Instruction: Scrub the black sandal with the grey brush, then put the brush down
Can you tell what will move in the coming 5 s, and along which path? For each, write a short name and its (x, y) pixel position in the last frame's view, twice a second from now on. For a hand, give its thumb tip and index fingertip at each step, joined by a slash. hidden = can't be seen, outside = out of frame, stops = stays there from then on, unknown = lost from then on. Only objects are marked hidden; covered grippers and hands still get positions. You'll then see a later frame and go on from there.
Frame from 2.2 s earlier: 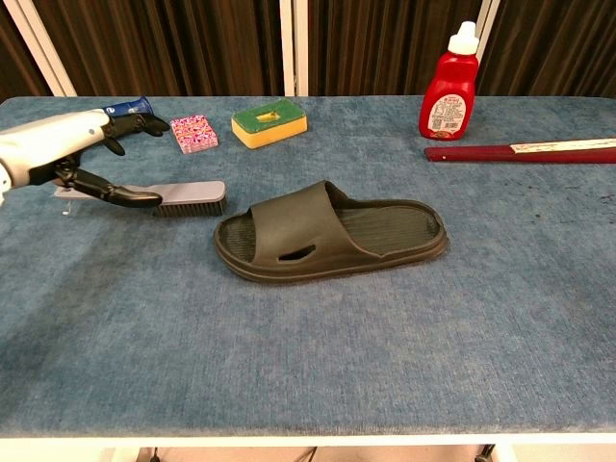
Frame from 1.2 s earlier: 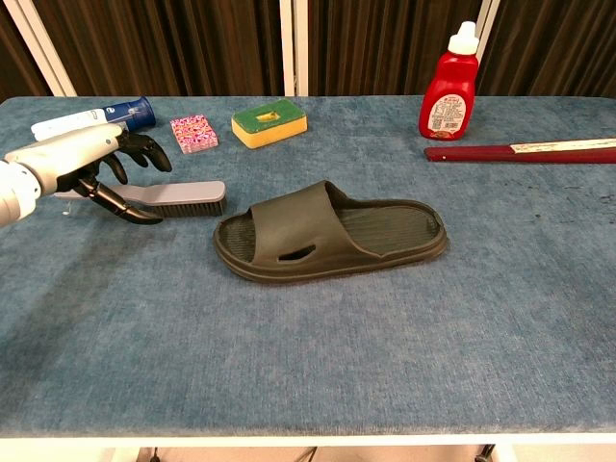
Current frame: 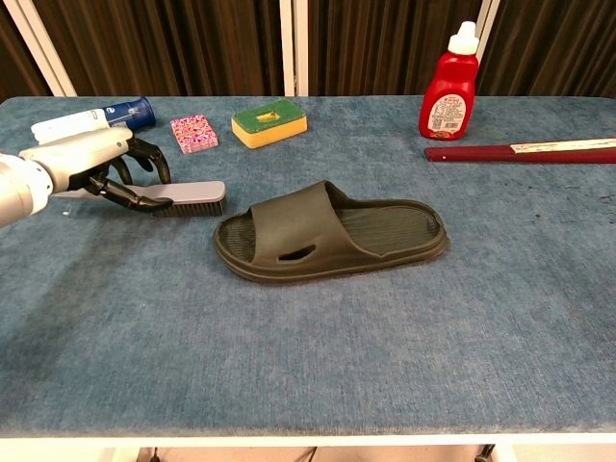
grey brush: (144, 197) (143, 195) (138, 180) (130, 149) (129, 150) (137, 157) (143, 159) (180, 156) (210, 154) (221, 159) (239, 172)
left robot hand: (171, 202)/(167, 184) (168, 206)/(164, 183) (156, 198)/(160, 166) (152, 170)/(146, 135) (152, 172)/(148, 137) (159, 178)/(155, 144) (169, 177)/(158, 146) (201, 177)/(195, 143) (224, 178)/(224, 142) (232, 182)/(233, 147) (247, 193)/(250, 159)
right robot hand: outside outside outside outside outside outside outside outside (542, 256)/(478, 207) (468, 274)/(400, 240) (450, 280)/(385, 249)

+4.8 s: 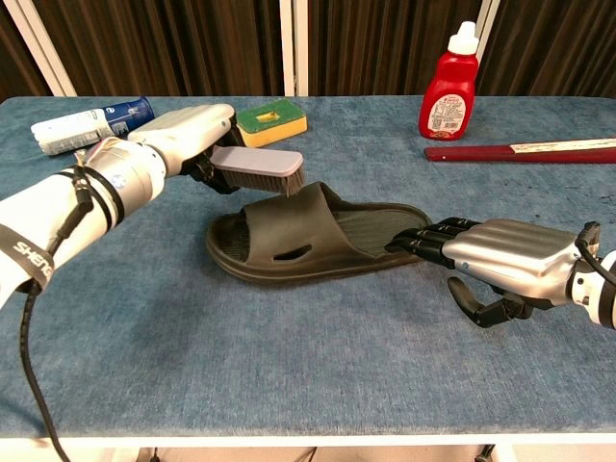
grey brush: (231, 165) (250, 182) (221, 174) (223, 156) (233, 184) (195, 159) (239, 178) (217, 180) (149, 153) (91, 178) (92, 189)
left robot hand: (240, 187)/(243, 152) (257, 202)/(262, 168) (234, 194)/(234, 162) (238, 178)/(238, 143) (242, 205)/(244, 170) (207, 180)/(205, 147) (247, 199)/(251, 164) (221, 201)/(223, 167) (161, 174)/(159, 141) (99, 200)/(101, 166) (100, 210)/(103, 176)
right robot hand: (451, 279)/(386, 248) (449, 281)/(384, 250) (449, 283)/(384, 251) (448, 283)/(382, 251) (447, 284)/(382, 251) (447, 284)/(382, 251) (445, 283)/(380, 251) (446, 283)/(380, 251) (455, 264)/(390, 225) (506, 171)/(465, 99) (582, 79)/(606, 0)

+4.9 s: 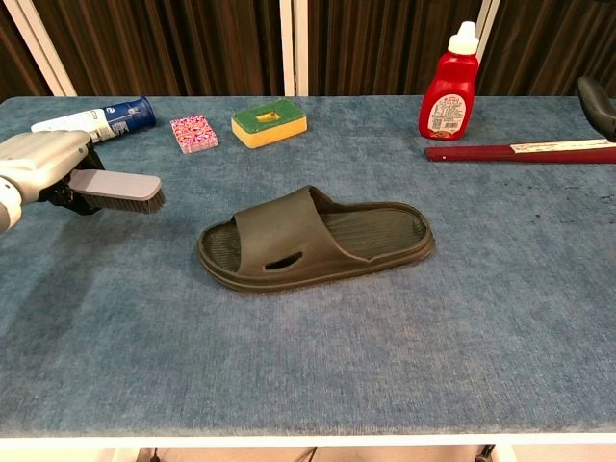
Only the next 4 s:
grey brush: (91, 187) (95, 198) (89, 204) (84, 206) (86, 208) (84, 209) stops
left robot hand: (101, 208)/(102, 174) (96, 218)/(107, 181) (86, 221)/(97, 187) (83, 221)/(87, 190) (89, 219)/(105, 178) (84, 216)/(97, 170) (62, 226)/(92, 171) (11, 211)/(48, 150) outside
right robot hand: (582, 79)/(606, 0) (582, 80)/(606, 0) (580, 84)/(599, 0) (578, 88)/(593, 1) (581, 87)/(596, 0) (585, 87)/(601, 0) (592, 86)/(609, 0) outside outside

